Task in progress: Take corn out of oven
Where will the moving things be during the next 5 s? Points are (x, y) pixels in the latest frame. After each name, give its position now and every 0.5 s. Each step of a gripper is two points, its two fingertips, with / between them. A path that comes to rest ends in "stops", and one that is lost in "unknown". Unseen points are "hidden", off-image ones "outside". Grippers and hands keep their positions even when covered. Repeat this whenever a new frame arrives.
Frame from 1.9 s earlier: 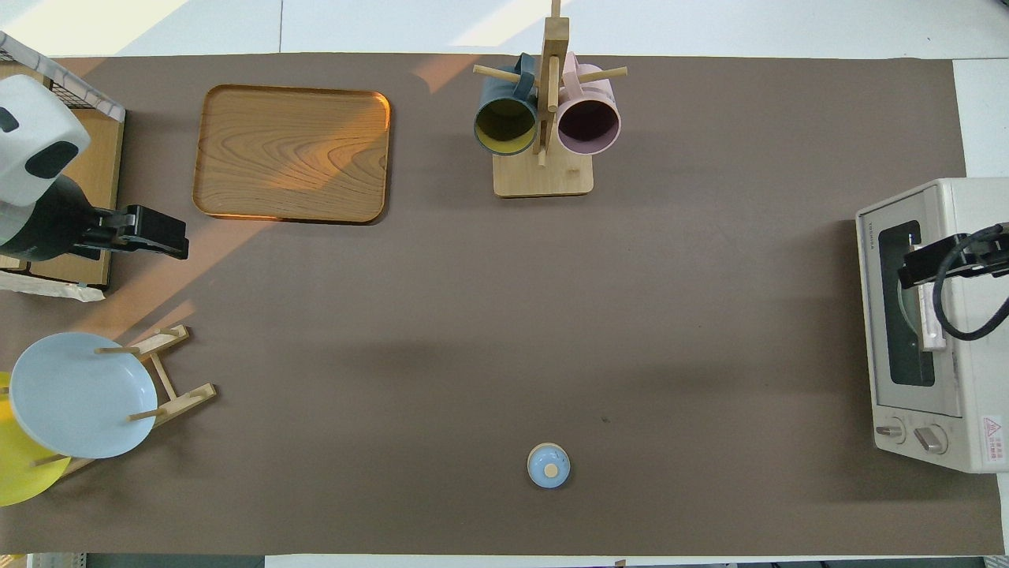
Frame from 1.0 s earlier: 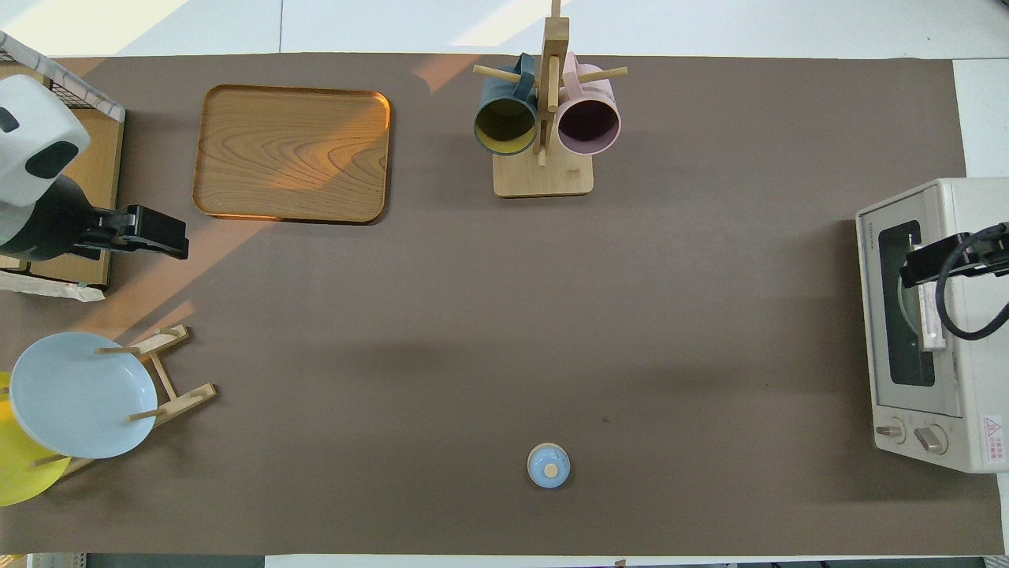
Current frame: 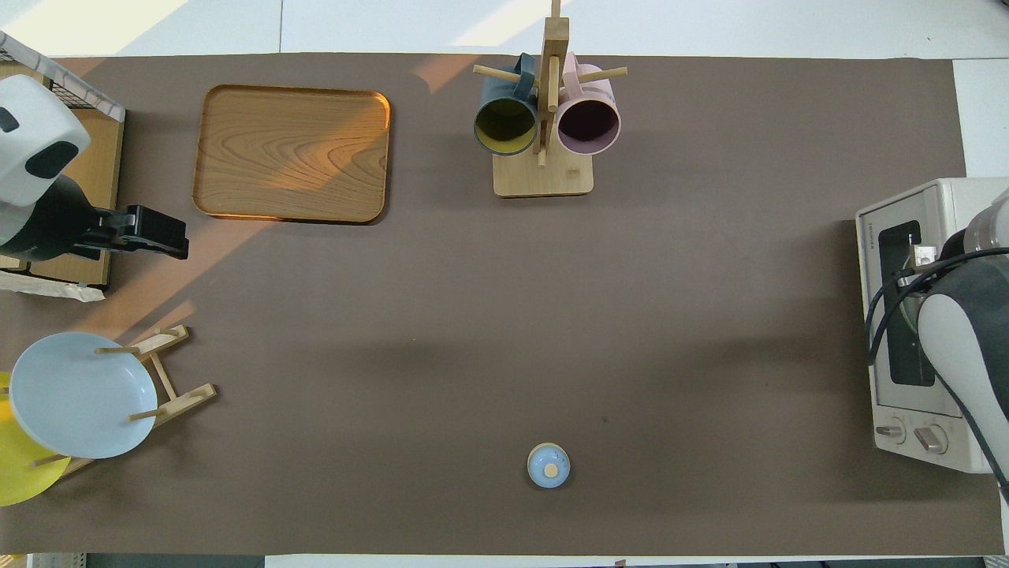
oven door with glass window: (910, 300) (909, 300) (883, 301) (852, 304) (827, 308) stops
pale green plate: hidden hidden hidden hidden hidden hidden hidden (895, 295) (895, 295) hidden (593, 319)
yellow corn cob: hidden hidden hidden hidden hidden hidden hidden (880, 293) (880, 293) hidden (611, 320)
robot's right gripper: (919, 289)/(918, 289) (934, 299)/(933, 299) (915, 299)/(914, 299) (807, 301)/(806, 301) (757, 306)/(757, 306) (759, 302)/(758, 302) (829, 300)/(791, 299) (855, 308)/(822, 308) (838, 308)/(833, 309) (712, 303)/(710, 304) (530, 315)/(529, 315)

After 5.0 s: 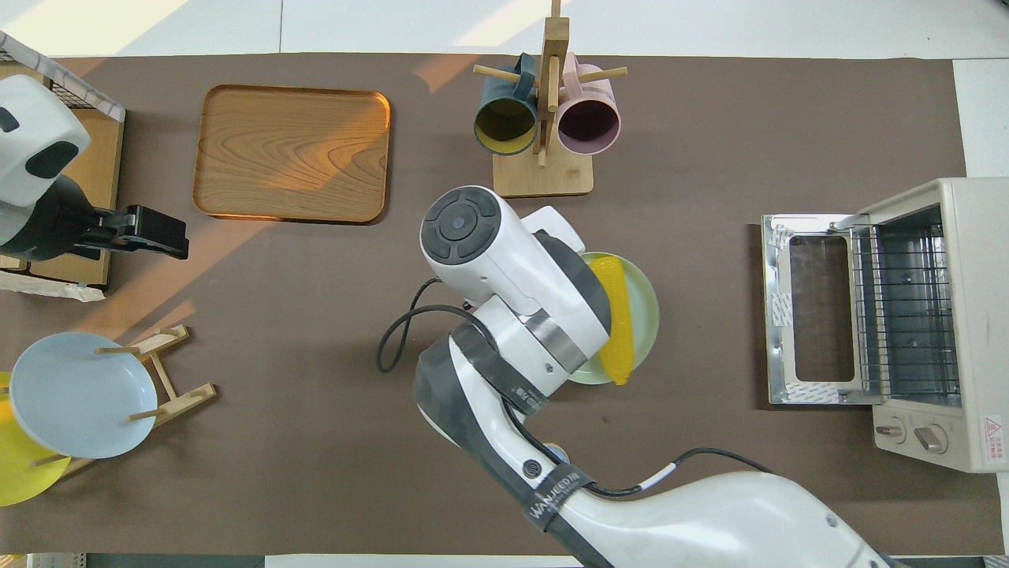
oven door with glass window: (820, 309) (820, 309) (820, 309) (820, 309) (820, 309) (823, 309) (847, 306) (895, 301) (910, 300) stops
pale green plate: (594, 319) (551, 323) stops
yellow corn cob: (612, 320) (572, 327) hidden (560, 330) (560, 330) (560, 330) (560, 330) (560, 330) (560, 330) (557, 328) (530, 307)
robot's left gripper: (178, 246)/(95, 248) (178, 246)/(95, 248) (185, 248)/(102, 249) (311, 267)/(234, 265) (443, 293)/(372, 290) (544, 315)/(480, 310) (589, 322)/(532, 317) (587, 317)/(531, 312) (582, 322)/(527, 316) (572, 325)/(538, 321) (551, 301)/(518, 299)
robot's right gripper: (532, 316)/(531, 315) (498, 319)/(490, 317) (550, 289)/(533, 284) (667, 292)/(666, 292) (734, 303)/(733, 303) (759, 304)/(758, 304) (805, 299)/(804, 299) (906, 296)/(905, 296) (951, 329)/(911, 333) (1003, 304)/(914, 311) (997, 261)/(906, 271)

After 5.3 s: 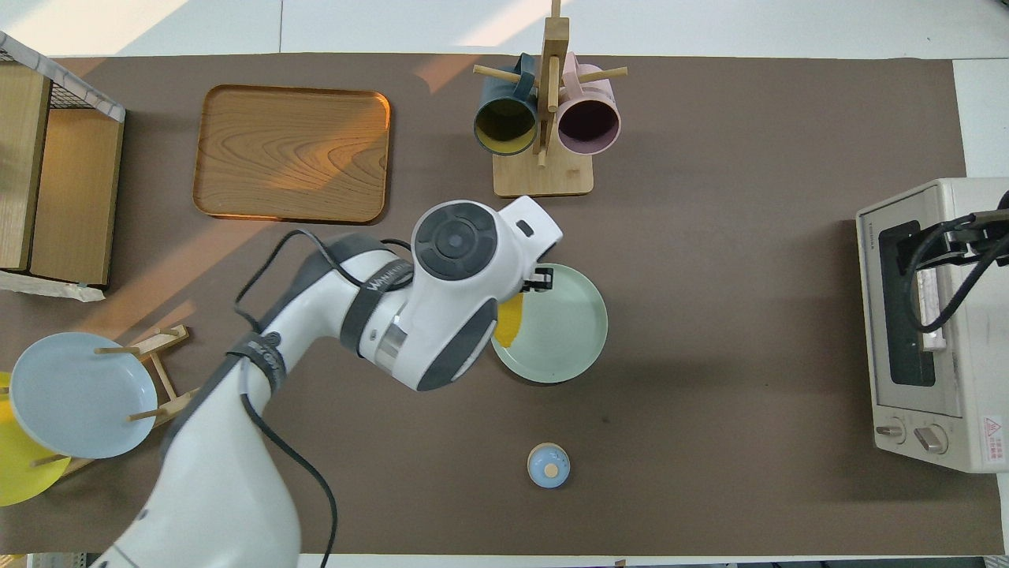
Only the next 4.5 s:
yellow corn cob: (506, 289) (323, 185) (295, 145) stops
robot's left gripper: (475, 250)/(440, 251) (338, 180)/(305, 185) (310, 137)/(280, 142) (308, 141)/(278, 142) (304, 142)/(250, 143) (256, 134)/(192, 135) (182, 191)/(101, 194) (173, 248)/(91, 252) stops

